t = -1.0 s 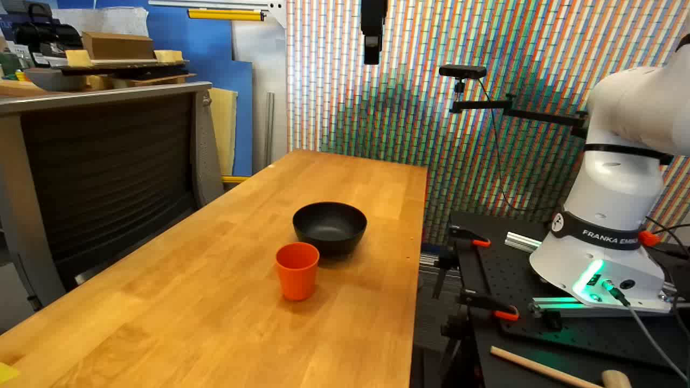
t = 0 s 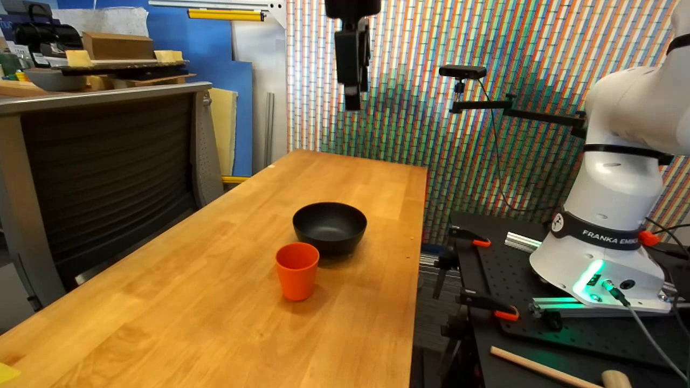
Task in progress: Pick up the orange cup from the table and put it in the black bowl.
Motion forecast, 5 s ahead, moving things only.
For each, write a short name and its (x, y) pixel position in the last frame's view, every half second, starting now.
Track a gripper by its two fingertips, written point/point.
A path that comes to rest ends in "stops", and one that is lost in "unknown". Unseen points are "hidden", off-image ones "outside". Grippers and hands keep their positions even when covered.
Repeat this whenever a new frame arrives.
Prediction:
orange cup: (298, 271) (298, 271) (298, 271) (298, 271) (298, 271) (298, 271) (300, 274) (312, 242) (324, 210) (333, 195) (337, 211)
gripper: (360, 91)/(353, 109) (336, 158)/(318, 187) (330, 193)/(308, 224) (327, 214)/(302, 244) (329, 237)/(312, 259) (328, 244)/(311, 266) (316, 254)/(312, 259) (306, 214)/(304, 216) (327, 157)/(326, 158) (348, 182)/(346, 183) (350, 199)/(345, 203)

